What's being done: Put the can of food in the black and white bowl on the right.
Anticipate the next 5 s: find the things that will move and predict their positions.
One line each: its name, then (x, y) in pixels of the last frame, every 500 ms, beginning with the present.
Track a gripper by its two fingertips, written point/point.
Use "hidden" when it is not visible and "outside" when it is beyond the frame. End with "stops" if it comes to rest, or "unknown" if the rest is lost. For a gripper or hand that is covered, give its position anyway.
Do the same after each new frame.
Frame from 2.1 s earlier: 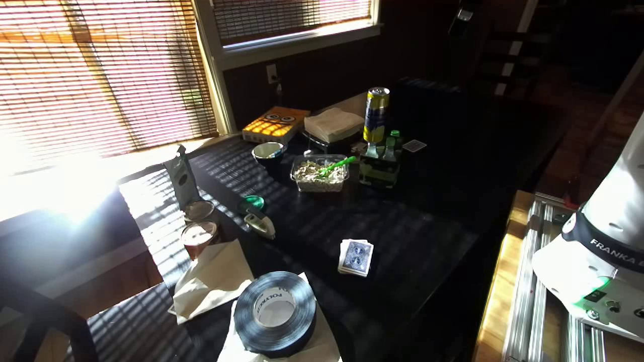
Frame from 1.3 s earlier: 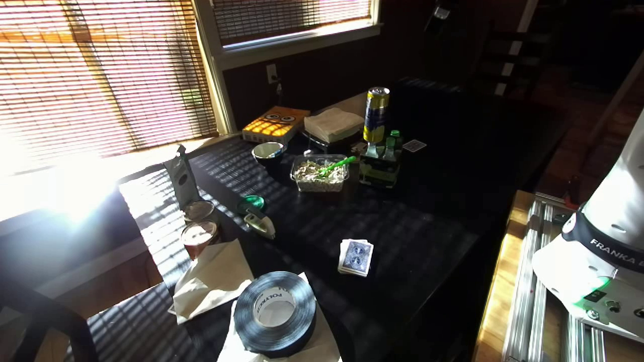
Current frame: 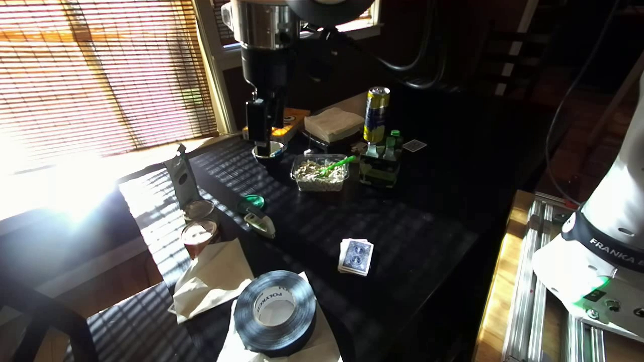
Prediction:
gripper: (278, 127)/(265, 153) (281, 148)/(262, 172) (274, 164)/(246, 185) (280, 193)/(252, 216) (257, 201)/(227, 224) (231, 204)/(198, 226) (221, 214)/(184, 233) (217, 216)/(180, 233) (211, 224)/(174, 243) (214, 218)/(180, 236) (213, 219)/(179, 236)

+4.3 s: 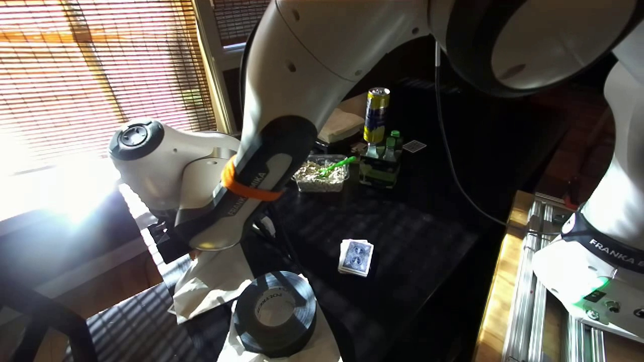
gripper: (213, 221)/(178, 240) (214, 218)/(180, 235) (213, 220)/(179, 235) (213, 213)/(178, 226) (211, 218)/(175, 231) (203, 212)/(166, 223) (209, 215)/(172, 227) (212, 222)/(176, 236) stops

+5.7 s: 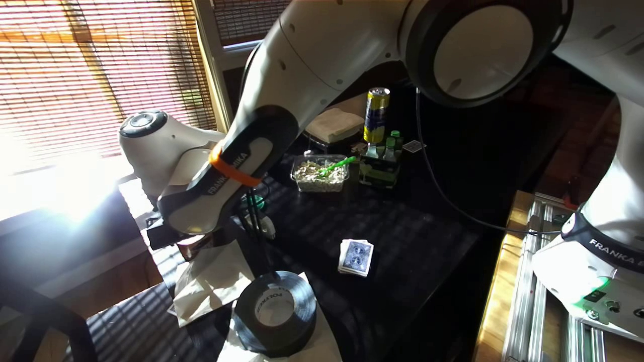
red and white food can: (195, 240) (193, 236) (178, 210) (185, 173) (201, 167) (216, 161) (224, 158) (234, 158) (240, 159) (238, 159) (246, 143)
gripper: (211, 228)/(175, 240) (209, 226)/(174, 240) (192, 200)/(153, 213) (201, 161)/(161, 170) (214, 157)/(176, 164) (233, 147)/(202, 151) (236, 149)/(207, 152) (246, 151)/(218, 154) (257, 155)/(230, 156) (251, 156)/(224, 157) (256, 138)/(232, 133)

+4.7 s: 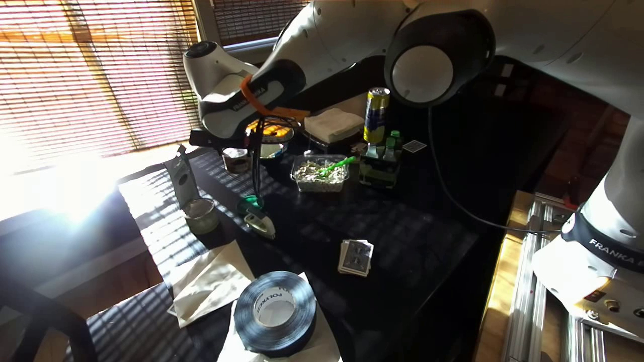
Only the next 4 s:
red and white food can: (238, 159) (249, 140) (258, 140) (266, 145) (266, 148) stops
gripper: (250, 154)/(224, 152) (262, 132)/(239, 126) (268, 134)/(246, 129) (278, 138)/(258, 132) (275, 140)/(255, 133) (273, 143)/(254, 134) (274, 145)/(255, 136) (270, 132)/(250, 122) (255, 112)/(231, 104)

